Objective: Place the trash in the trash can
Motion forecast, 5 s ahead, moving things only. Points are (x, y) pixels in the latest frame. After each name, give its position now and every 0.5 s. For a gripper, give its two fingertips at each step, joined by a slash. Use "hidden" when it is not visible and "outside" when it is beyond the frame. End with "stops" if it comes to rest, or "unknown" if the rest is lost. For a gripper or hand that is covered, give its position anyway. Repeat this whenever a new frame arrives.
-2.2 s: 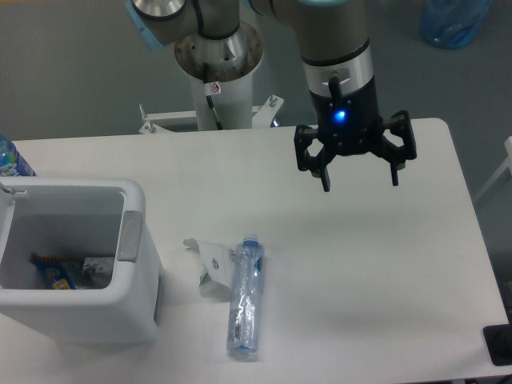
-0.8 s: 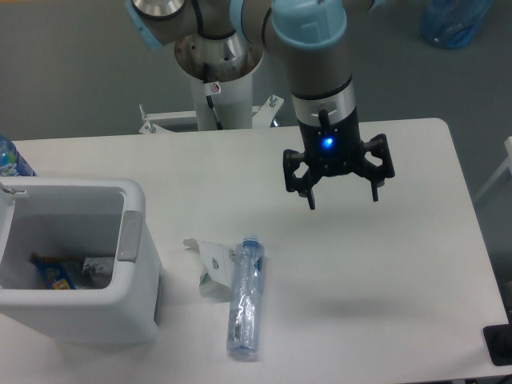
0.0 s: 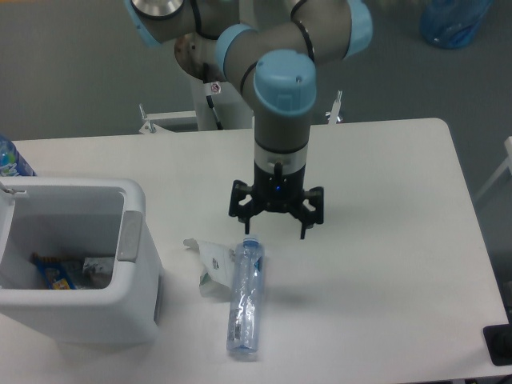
crumpled white wrapper: (213, 267) (213, 267) (213, 267) (213, 267) (212, 267) (212, 266) (209, 256) (222, 233) (207, 216) (157, 212) (107, 211)
gripper: (299, 234)/(249, 230) (266, 257)/(220, 248) (243, 269)/(199, 260) (236, 272)/(193, 262) (233, 271)/(197, 263) (229, 263)/(218, 262) (221, 258)/(221, 258) (230, 238)/(230, 238) (271, 205)/(271, 205) (214, 206)/(214, 206) (136, 216)/(136, 216)

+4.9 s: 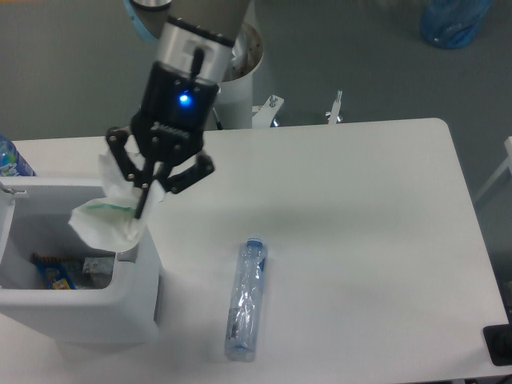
crumpled white wrapper: (113, 209) (85, 229) (89, 248) (94, 267) (96, 274) stops
gripper: (144, 215)/(144, 215) (90, 235)/(84, 233) (117, 243)/(47, 221) (150, 243)/(81, 224) (245, 237)/(179, 234) (311, 246)/(250, 249) (329, 281)/(273, 281) (314, 302)/(263, 302) (291, 320)/(242, 320) (276, 331)/(229, 330) (269, 334)/(223, 332)

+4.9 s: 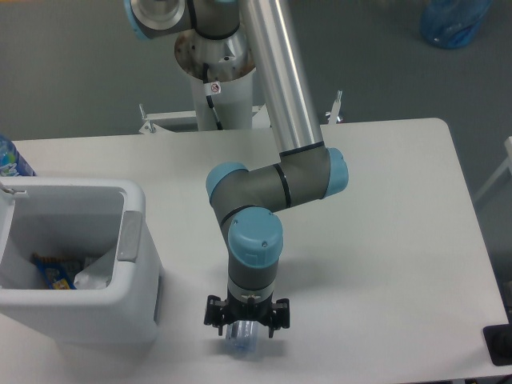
clear plastic bottle: (246, 299) (246, 299) (246, 299) (246, 299) (247, 299) (247, 297) (247, 293) (266, 297) (290, 304) (283, 302) (208, 277)
gripper: (269, 334)/(223, 332) (269, 337)/(223, 334) (268, 338)/(224, 336) (262, 338)/(224, 336) (261, 338)/(229, 336) (259, 338)/(233, 337) (259, 338)/(234, 337) (275, 351)/(246, 348) (332, 373)/(293, 373) (327, 336)/(284, 339) (236, 310)/(190, 311)

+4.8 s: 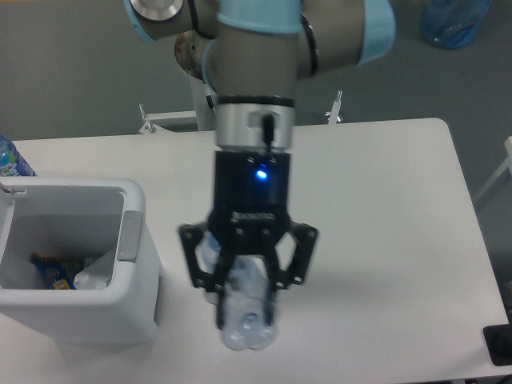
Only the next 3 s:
clear plastic bottle: (236, 289) (152, 254) (85, 254) (73, 251) (58, 250) (54, 249) (53, 249)
gripper: (269, 322)/(225, 324) (163, 289)/(115, 287) (96, 289)/(46, 284) (63, 303)/(7, 295) (84, 294)/outside (183, 288)/(98, 282) (294, 272)/(219, 270)

